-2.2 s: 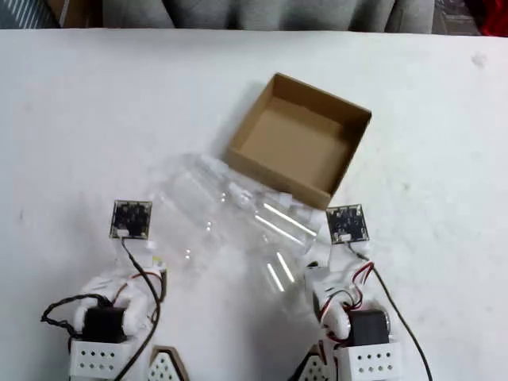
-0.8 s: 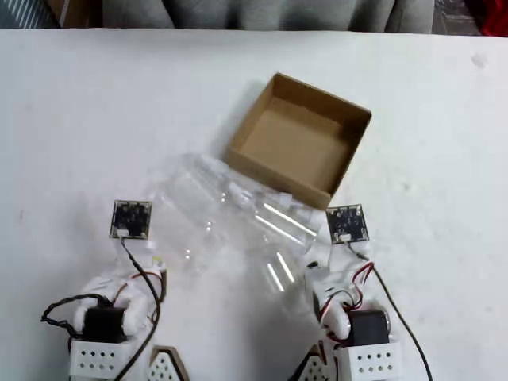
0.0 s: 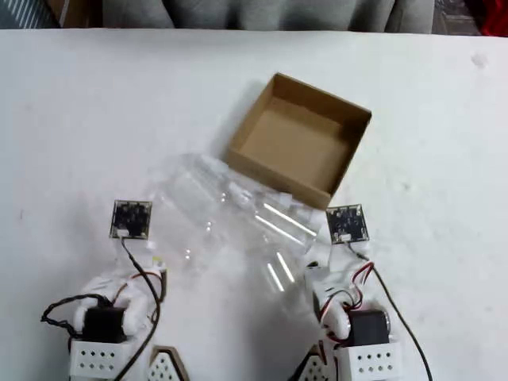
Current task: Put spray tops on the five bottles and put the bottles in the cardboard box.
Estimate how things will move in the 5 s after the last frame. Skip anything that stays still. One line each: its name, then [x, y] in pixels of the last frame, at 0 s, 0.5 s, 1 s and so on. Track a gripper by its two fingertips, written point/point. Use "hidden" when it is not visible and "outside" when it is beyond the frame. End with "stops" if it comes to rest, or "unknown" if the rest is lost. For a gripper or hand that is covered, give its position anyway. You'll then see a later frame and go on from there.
clear plastic bottle: [171, 240] [171, 240] [171, 240] [171, 240] [171, 240] [171, 240] [171, 240] [171, 240] [171, 240] [165, 244] [151, 249]
left gripper: [133, 264]/[141, 264] [133, 264]/[141, 264] [136, 263]/[144, 264] [140, 261]/[148, 263] [134, 247]/[145, 252] [128, 233]/[140, 242] [138, 244]/[141, 256] [158, 247]/[156, 259] [164, 249]/[159, 264] [158, 252]/[154, 271] [140, 253]/[153, 274]
right gripper: [317, 262]/[349, 259] [317, 262]/[349, 259] [332, 256]/[364, 255] [360, 244]/[391, 248] [365, 245]/[395, 248] [364, 249]/[394, 250] [364, 249]/[394, 250] [363, 252]/[393, 250] stops

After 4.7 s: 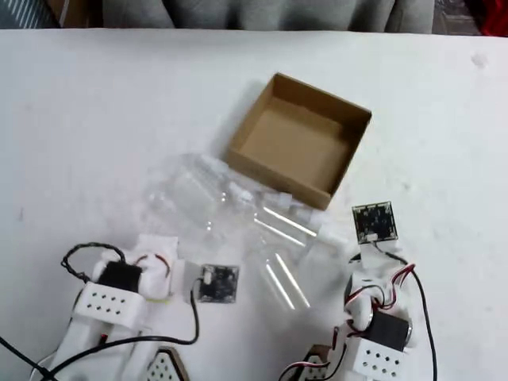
clear plastic bottle: [160, 246] [145, 251] [132, 262] [135, 274] [138, 283] [138, 283] [138, 283] [136, 283] [136, 281] [136, 280] [134, 273]
left gripper: [154, 252]/[152, 273] [131, 253]/[154, 275] [109, 256]/[152, 263] [111, 258]/[149, 278] [114, 257]/[148, 288] [118, 246]/[152, 275] [120, 248]/[164, 279] [119, 253]/[158, 284] [120, 250]/[161, 280] [121, 250]/[164, 283] [121, 250]/[157, 278]

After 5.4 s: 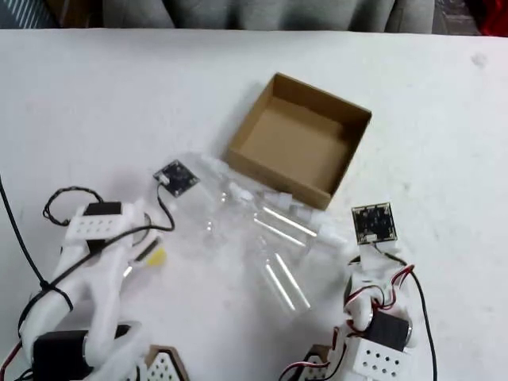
clear plastic bottle: [132, 264] [136, 252] [145, 260] [144, 261] [143, 263] [138, 262] [131, 260] stops
white spray top: [330, 236] [330, 236] [330, 236] [330, 236] [330, 236] [330, 236] [330, 236] [330, 236] [330, 236] hidden [383, 247]
left gripper: [121, 249]/[148, 268] [120, 237]/[152, 238] [115, 233]/[166, 246] [123, 238]/[164, 251] [132, 243]/[162, 257] [128, 241]/[157, 253] [122, 238]/[152, 247] stops
right gripper: [363, 254]/[392, 251] [363, 254]/[392, 251] [363, 254]/[392, 251] [363, 254]/[392, 251] [363, 254]/[392, 251] [363, 256]/[392, 252] [364, 259]/[393, 252] [347, 252]/[371, 237] [334, 249]/[352, 232] [344, 250]/[358, 233] [379, 256]/[390, 240]

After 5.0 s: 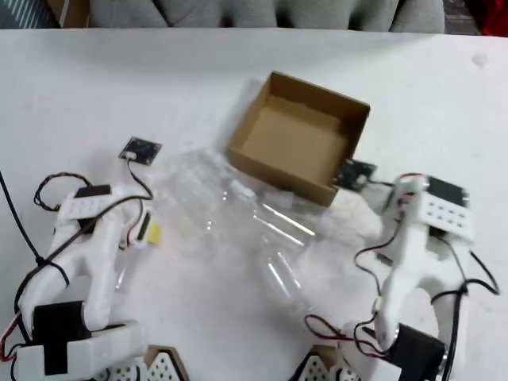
white spray top: [383, 247] [425, 260] [418, 260] [414, 260] [414, 260] [414, 260] [414, 260] [414, 260] [414, 260] [416, 258] [421, 252]
right gripper: [379, 256]/[390, 240] [425, 270]/[430, 252] [421, 270]/[426, 252] [443, 262]/[458, 244] [462, 275]/[481, 278] [458, 288]/[475, 299] [458, 267]/[474, 283] [451, 248]/[465, 267] [437, 237]/[450, 259] [430, 237]/[443, 260] [426, 231]/[443, 251]

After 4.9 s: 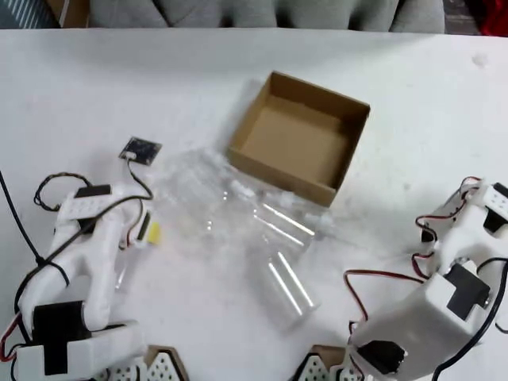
right gripper: [425, 236]/[440, 257] [429, 214]/[454, 227] [409, 244]/[437, 231] [412, 255]/[437, 238] [414, 270]/[440, 255] [408, 267]/[433, 250] [402, 264]/[425, 244] [406, 266]/[420, 253] [408, 266]/[421, 254] [394, 254]/[408, 245] [379, 243]/[396, 235]

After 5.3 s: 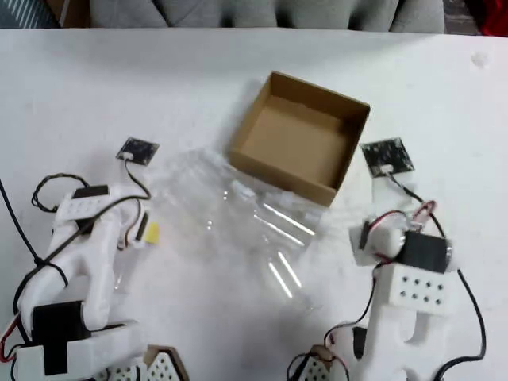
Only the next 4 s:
clear plastic bottle: [129, 260] [129, 260] [129, 260] [130, 260] [128, 243] [142, 209] [154, 208] [159, 205] [157, 202]
white spray top: hidden [348, 139] [281, 78] [245, 107] [221, 117] [226, 101] [227, 87] [242, 69] [244, 76]
left gripper: [121, 237]/[150, 246] [121, 237]/[150, 246] [121, 237]/[150, 246] [122, 237]/[151, 246] [120, 221]/[150, 230] [132, 188]/[162, 201] [146, 185]/[175, 202] [149, 183]/[180, 201] [146, 179]/[177, 197]
right gripper: [371, 236]/[389, 229] [336, 138]/[360, 136] [264, 76]/[301, 68] [227, 109]/[262, 100] [204, 121]/[236, 113] [209, 104]/[240, 101] [212, 87]/[240, 87] [229, 65]/[254, 70] [231, 71]/[254, 79]

